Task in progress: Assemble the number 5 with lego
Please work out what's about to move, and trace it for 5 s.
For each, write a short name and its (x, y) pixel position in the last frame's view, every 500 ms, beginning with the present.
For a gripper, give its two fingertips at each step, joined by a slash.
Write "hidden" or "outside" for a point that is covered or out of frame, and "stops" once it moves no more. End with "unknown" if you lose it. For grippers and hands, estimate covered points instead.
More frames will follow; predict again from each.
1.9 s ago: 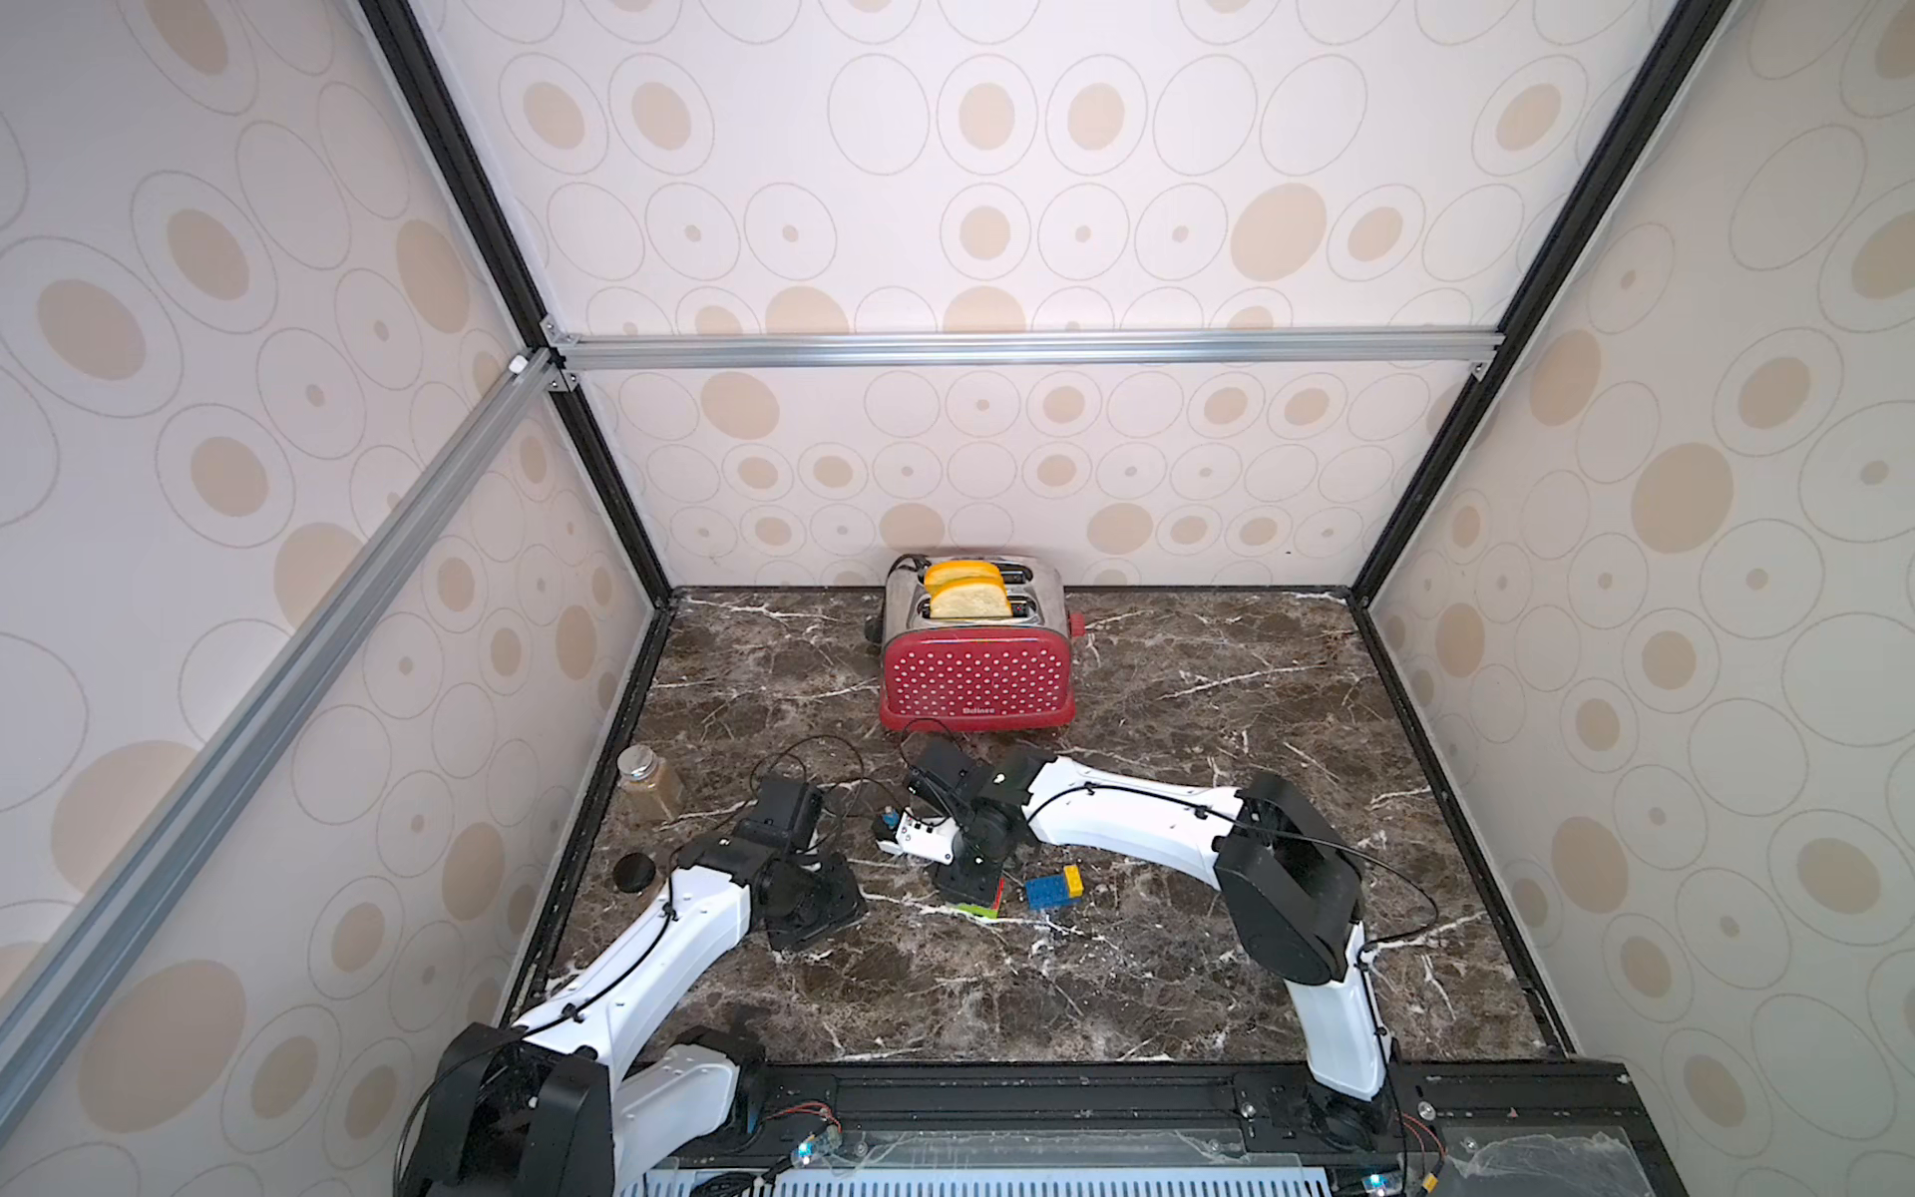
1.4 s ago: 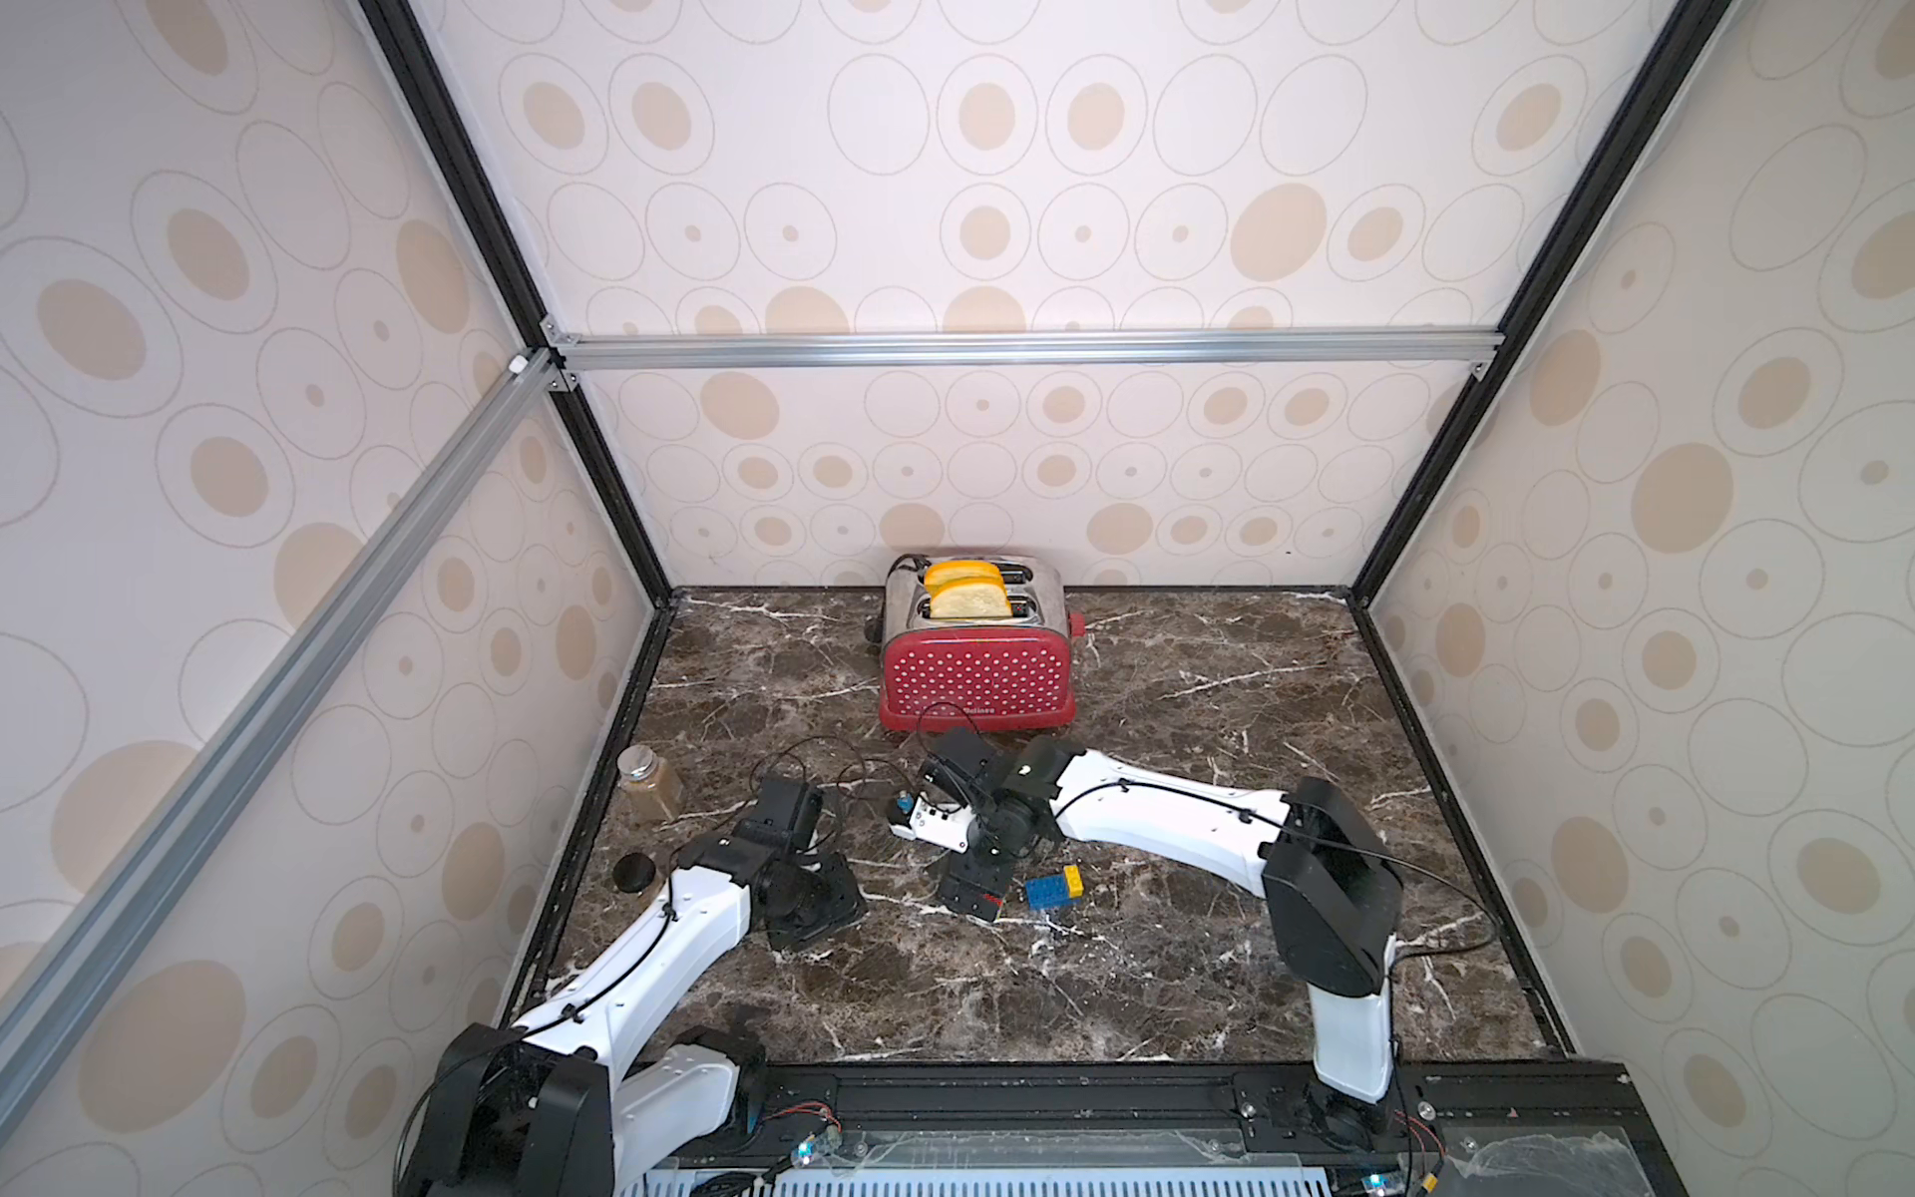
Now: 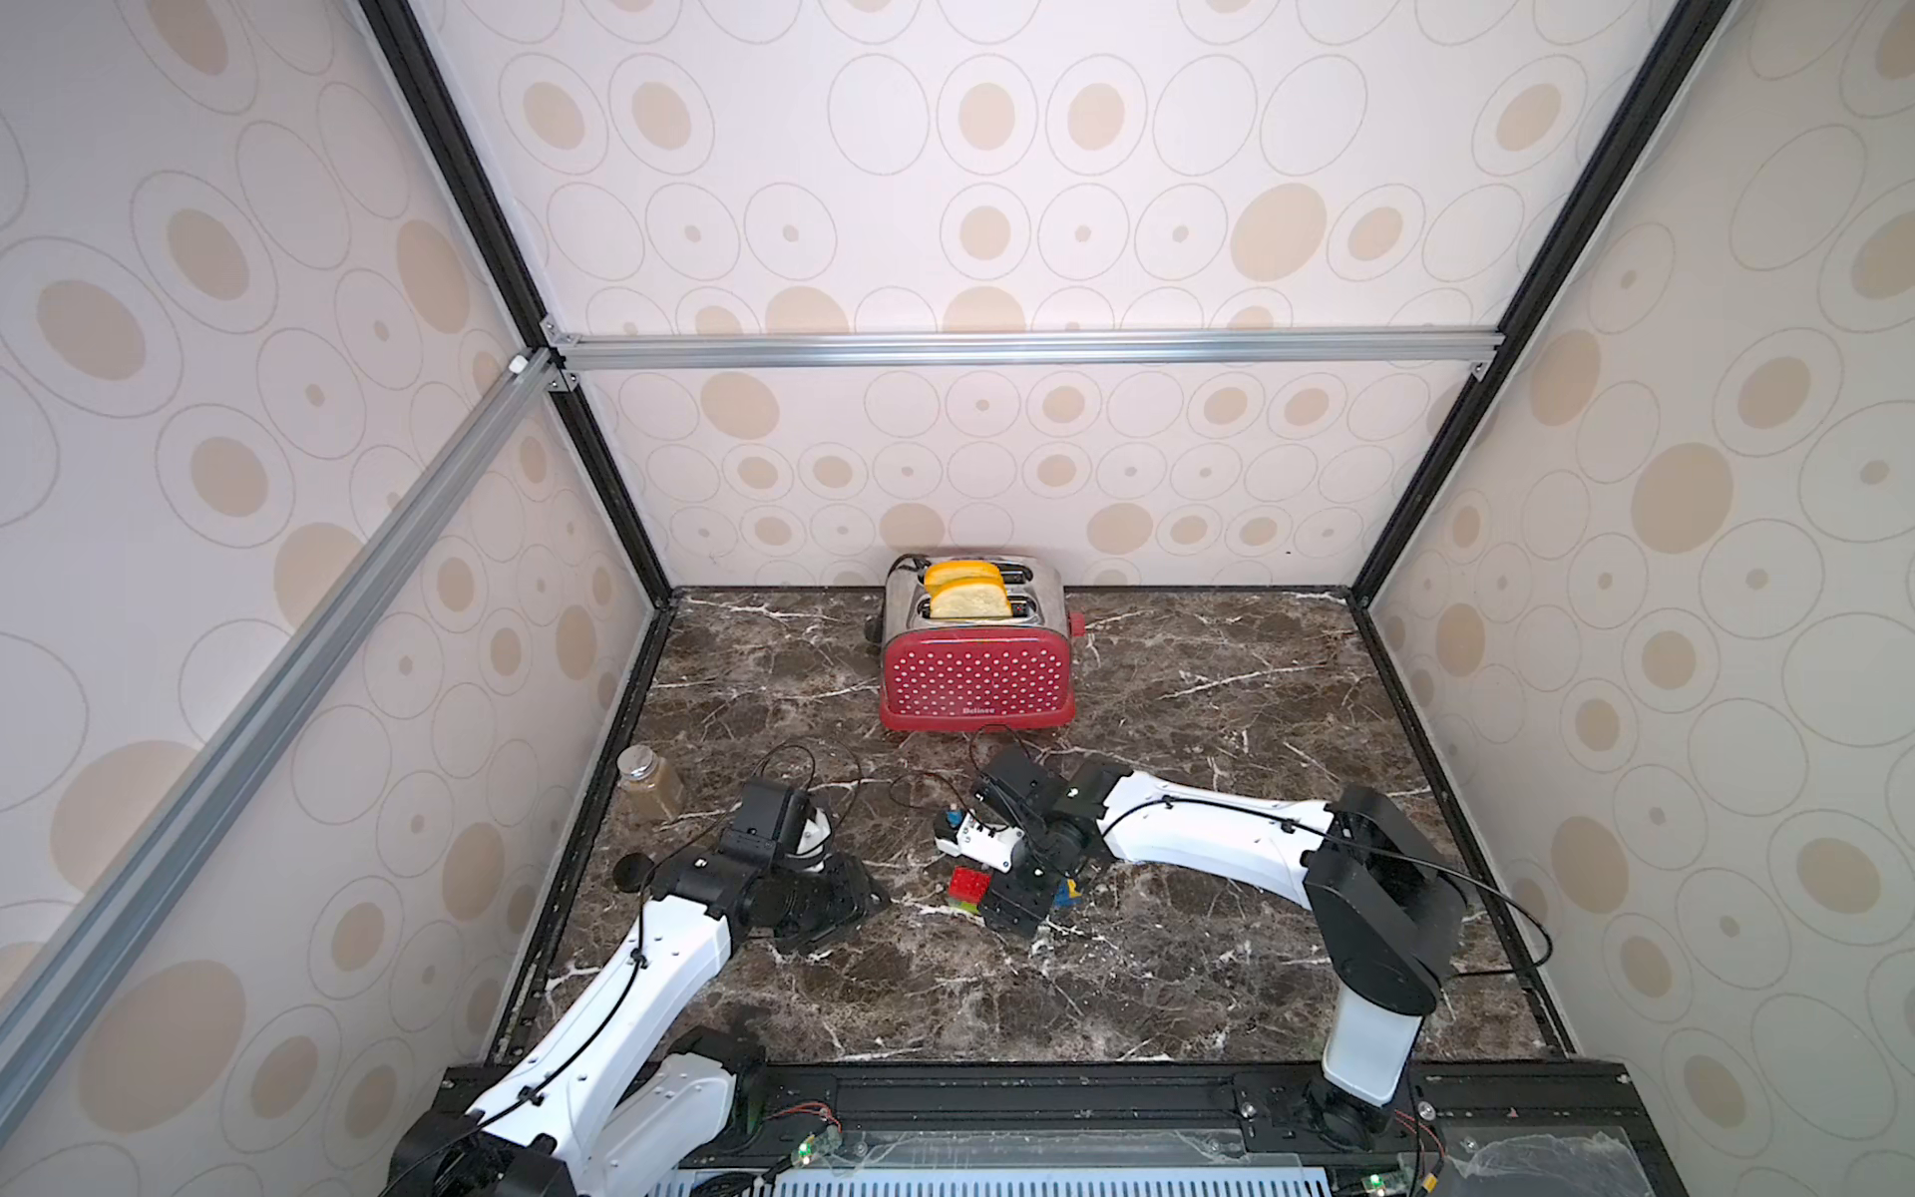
red and green lego piece: (976, 892) (972, 889) (971, 887) (969, 886) (973, 875) (1005, 842) (1067, 840) (1102, 861) (1086, 886) (1067, 893) (1059, 874)
right gripper: (999, 931)/(1017, 910) (985, 919)/(1002, 892) (981, 909)/(995, 884) (978, 904)/(990, 880) (983, 894)/(996, 870) (1015, 865)/(1032, 841) (1075, 865)/(1093, 842) (1108, 886)/(1126, 862) (1093, 909)/(1111, 884) (1076, 914)/(1094, 887) (1068, 894)/(1086, 868)

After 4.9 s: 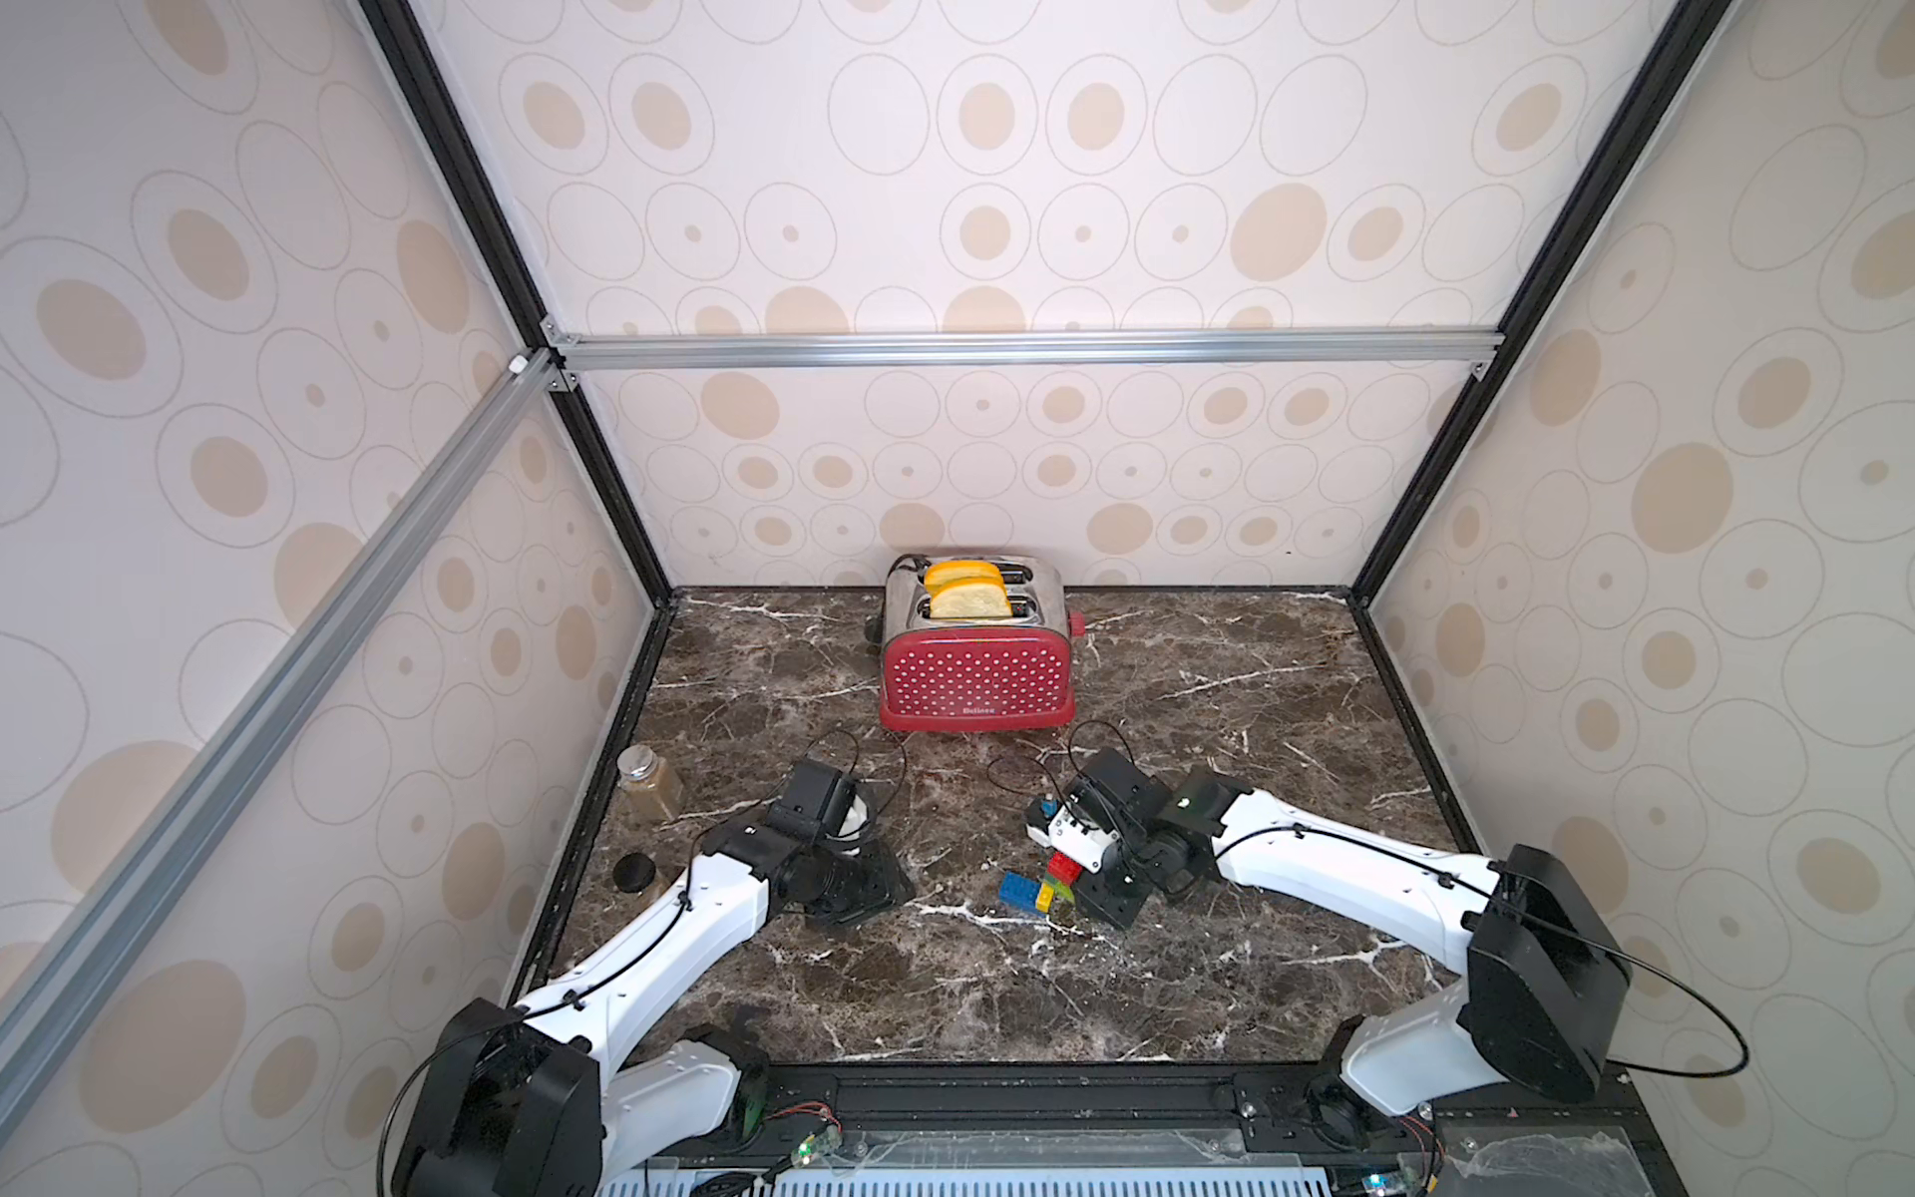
red and green lego piece: (1065, 877) (1032, 862) stops
right gripper: (1074, 898)/(1092, 871) (1044, 880)/(1062, 856) (1040, 884)/(1058, 860) (1037, 885)/(1055, 861) stops

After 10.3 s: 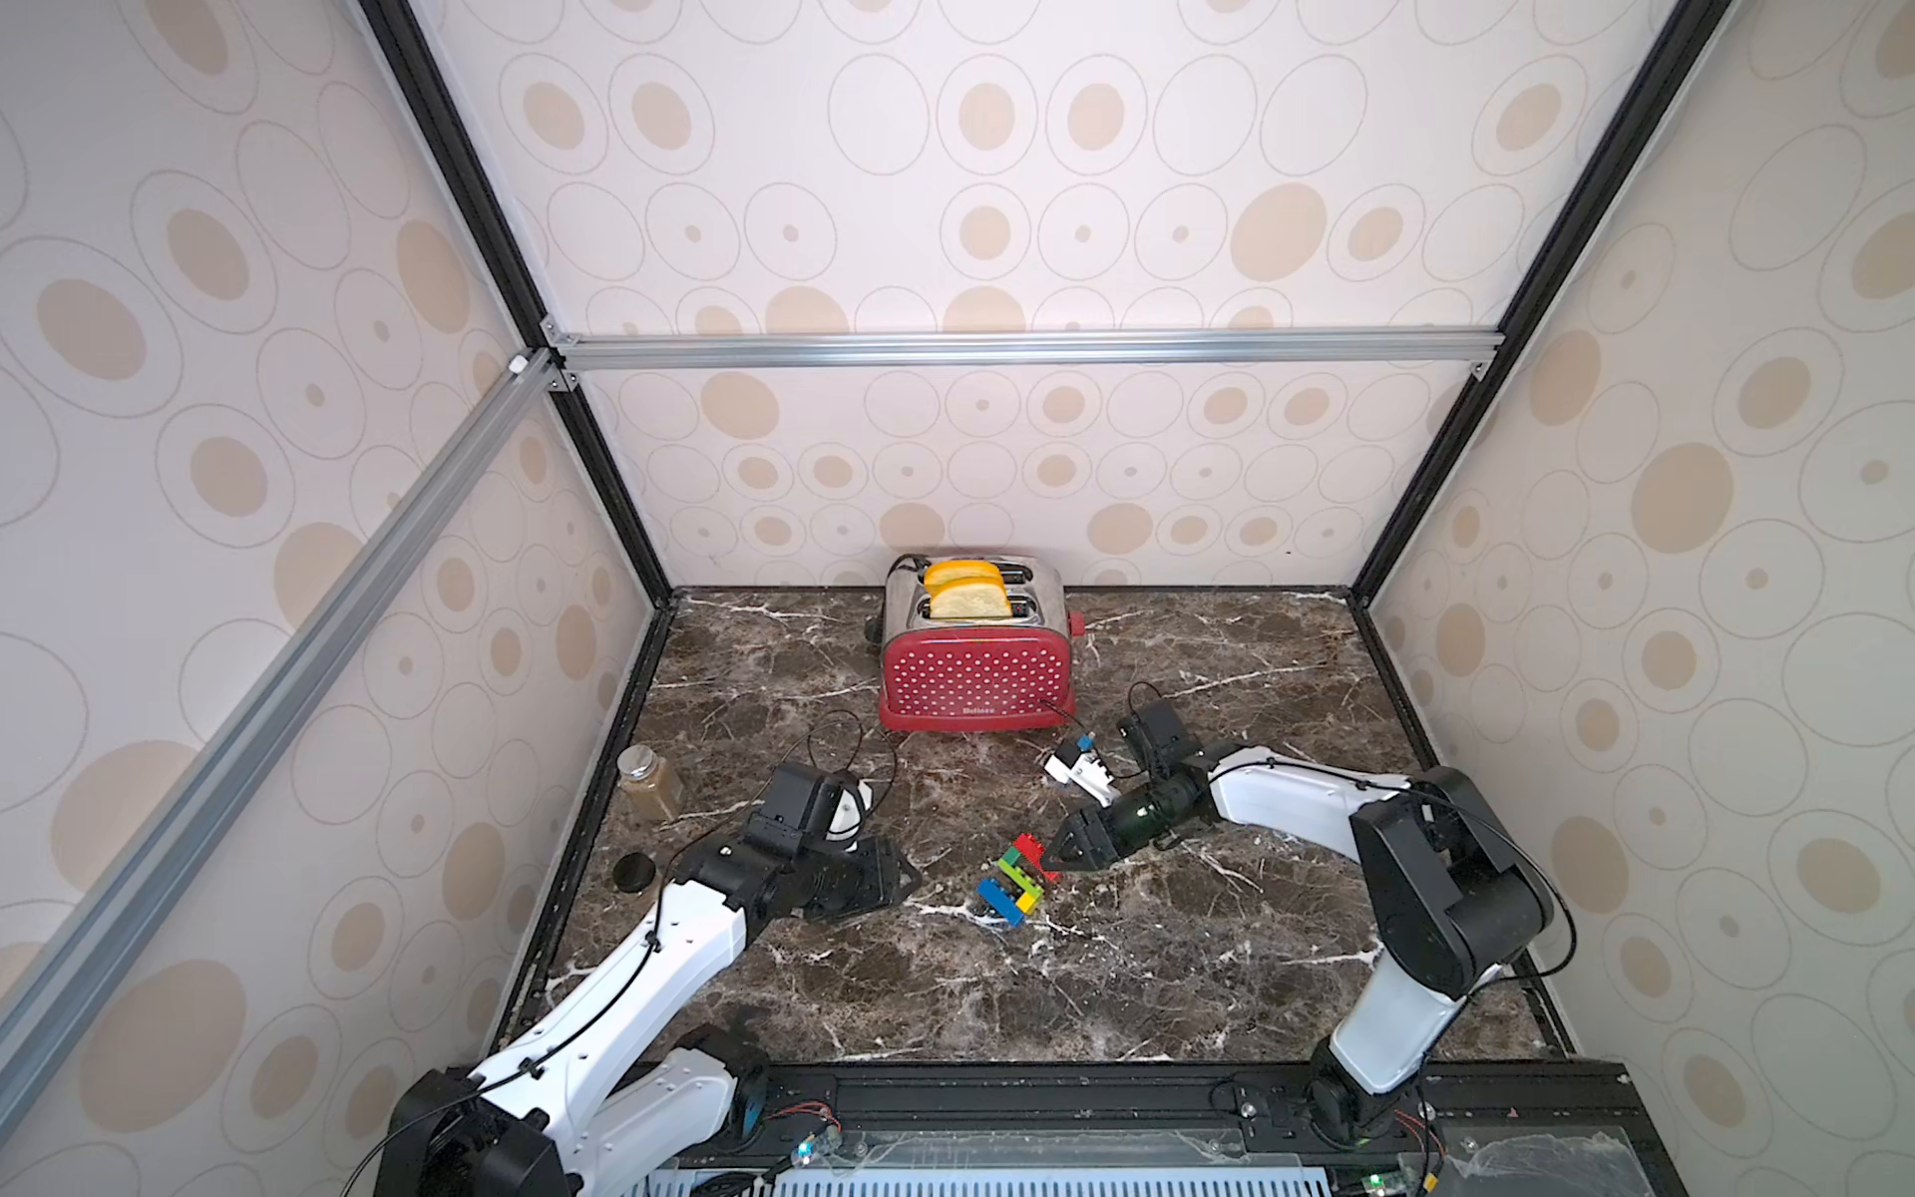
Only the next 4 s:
left gripper: (904, 898)/(925, 874) (904, 898)/(925, 874) (904, 898)/(925, 874) (904, 898)/(925, 874) (901, 901)/(922, 877) (903, 864)/(919, 835) (875, 772)/(875, 745) (786, 753)/(737, 750) (796, 784)/(700, 784)
right gripper: (1047, 868)/(1053, 850) (1058, 867)/(1061, 849) (1070, 885)/(1076, 864) (1054, 861)/(1060, 843) (1039, 845)/(1042, 830) (1088, 808)/(1086, 790) (1192, 762)/(1195, 738) (1279, 776)/(1320, 757) (1266, 802)/(1344, 796)

